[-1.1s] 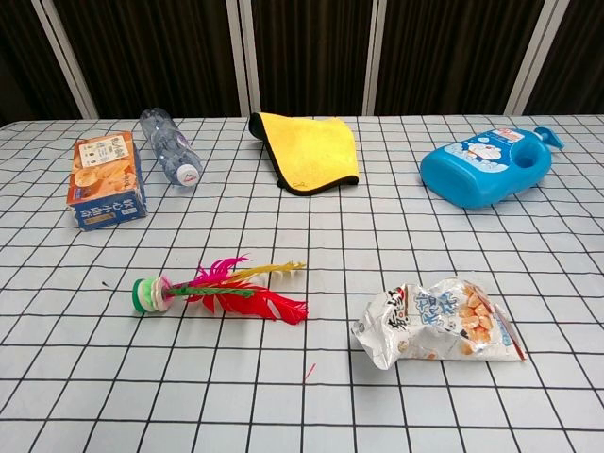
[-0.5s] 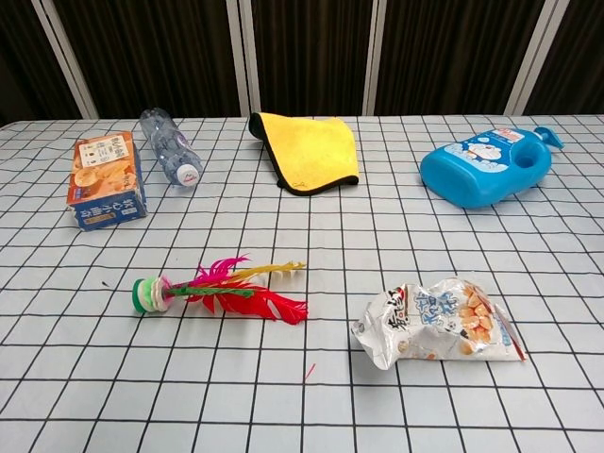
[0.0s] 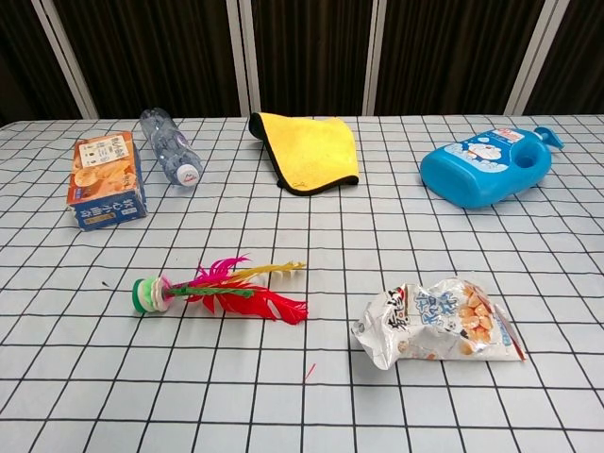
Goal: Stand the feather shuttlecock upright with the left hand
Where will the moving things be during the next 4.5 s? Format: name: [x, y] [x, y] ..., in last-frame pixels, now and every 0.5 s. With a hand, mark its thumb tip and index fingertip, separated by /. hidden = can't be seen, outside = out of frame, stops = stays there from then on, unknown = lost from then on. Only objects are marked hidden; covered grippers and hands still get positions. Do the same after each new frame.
colorful feather shuttlecock: [221, 293] [221, 293] [221, 293] [221, 293] [221, 292] [218, 284] [197, 251] [156, 222] [136, 230] [125, 232]
left robot hand: outside [52, 271]/[107, 196] [194, 304]/[228, 261] [224, 305]/[243, 279] [232, 299]/[243, 284] [224, 271]/[229, 264] [178, 226]/[183, 219] [119, 206]/[126, 201] [105, 216]/[112, 209] [82, 230]/[103, 142]

